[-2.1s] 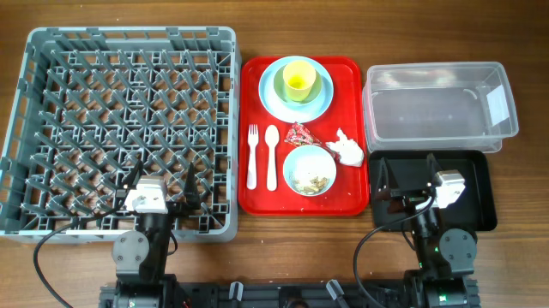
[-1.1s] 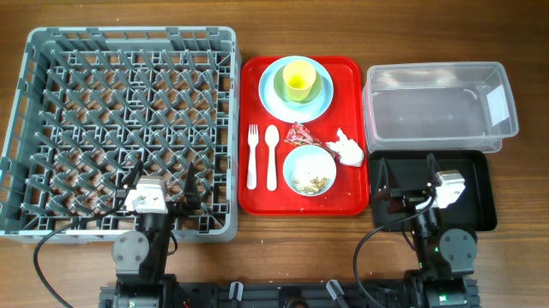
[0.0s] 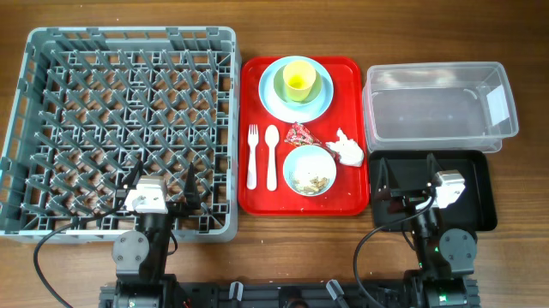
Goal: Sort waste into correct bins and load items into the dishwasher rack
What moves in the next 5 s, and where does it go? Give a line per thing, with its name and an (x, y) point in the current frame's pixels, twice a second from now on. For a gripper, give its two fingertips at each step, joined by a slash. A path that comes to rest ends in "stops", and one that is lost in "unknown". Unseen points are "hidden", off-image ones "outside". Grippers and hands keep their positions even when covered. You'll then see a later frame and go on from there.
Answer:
robot's left gripper: (142, 162)/(189, 164) (142, 162)/(189, 164) (144, 162)/(191, 165) (159, 153)/(206, 169) (146, 155)/(204, 199) (172, 84)/(217, 106) (244, 131)/(258, 134) (263, 149)/(268, 149) (259, 150)/(269, 148) (265, 150)/(268, 150) (266, 152)/(268, 152)

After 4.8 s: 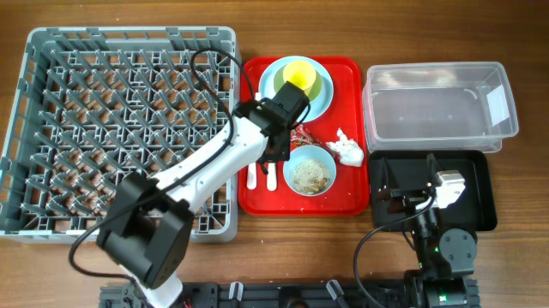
white plastic spoon: (272, 157) (272, 157) (272, 157) (272, 157) (273, 157) (244, 139) (214, 122) (218, 128) (221, 132) (223, 135) (226, 138)
robot's left gripper: (262, 152)/(267, 152) (266, 151)/(270, 151) (267, 153)/(272, 153) (270, 153)/(275, 153) (274, 153)/(274, 153) (265, 133)/(266, 133) (209, 112)/(209, 112) (216, 121)/(216, 121) (220, 123)/(223, 123) stops

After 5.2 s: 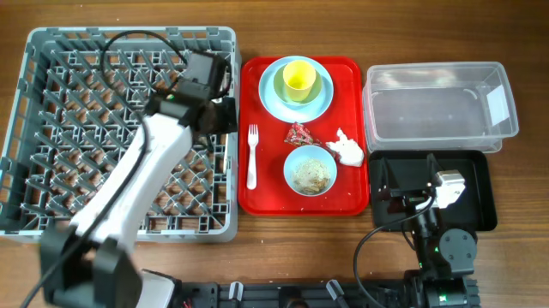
white plastic fork: (252, 157) (252, 157) (252, 157) (252, 157) (252, 157) (252, 157) (252, 157) (252, 157) (252, 157) (261, 159) (263, 159)
robot's left gripper: (218, 119)/(228, 119) (251, 143)/(270, 148) (261, 150)/(263, 151) (264, 153)/(272, 155) (264, 155)/(279, 157) (253, 155)/(267, 156) (256, 153)/(262, 153) (255, 150)/(255, 150) (250, 153)/(251, 153) (252, 155)/(255, 155) (254, 145)/(254, 145)

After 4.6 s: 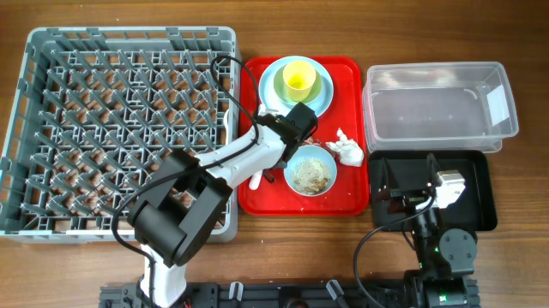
white plastic fork: (263, 159) (263, 159) (263, 159) (263, 159) (262, 159) (269, 162) (246, 155) (224, 149) (217, 150) stops
robot's left gripper: (254, 154)/(256, 154) (257, 139)/(261, 140) (262, 144)/(276, 149) (261, 147)/(272, 151) (260, 152)/(269, 155) (271, 157)/(271, 157) (238, 125)/(238, 125) (212, 133)/(212, 133) (213, 139)/(215, 139) (210, 137)/(223, 136) (216, 139)/(219, 139)

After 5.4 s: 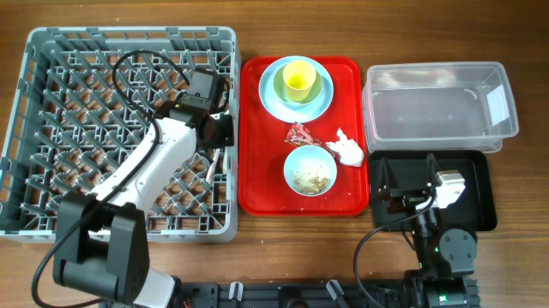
white plastic fork: (217, 151) (217, 151) (216, 152) (215, 148) (215, 146) (214, 144) stops
robot's left gripper: (218, 136)/(218, 136) (216, 127)/(216, 127) (214, 132)/(220, 131) (217, 131)/(217, 131) (215, 117)/(215, 117) (209, 118)/(209, 118) (209, 118)/(209, 117) (205, 117)/(215, 114) (213, 120)/(215, 119) (261, 147)/(283, 144) (299, 178)/(331, 185)

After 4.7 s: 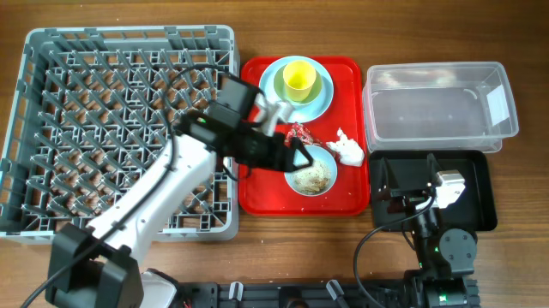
light blue bowl with food scraps: (310, 170) (310, 170) (310, 170) (310, 170) (310, 170) (310, 170) (310, 170) (312, 172) (316, 174) hidden (451, 173)
robot's left gripper: (286, 161)/(313, 165) (294, 177)/(330, 181) (281, 181)/(321, 182) (185, 140)/(226, 136) (174, 152)/(217, 145) stops
robot's right gripper: (384, 159)/(427, 155) (384, 159)/(427, 155) (384, 159)/(427, 155) (375, 161)/(411, 155) (373, 139)/(395, 137) (334, 175)/(337, 174) (278, 176)/(288, 171) (283, 185)/(295, 180) (292, 186)/(293, 186) (333, 173)/(334, 173) (431, 161)/(431, 161)

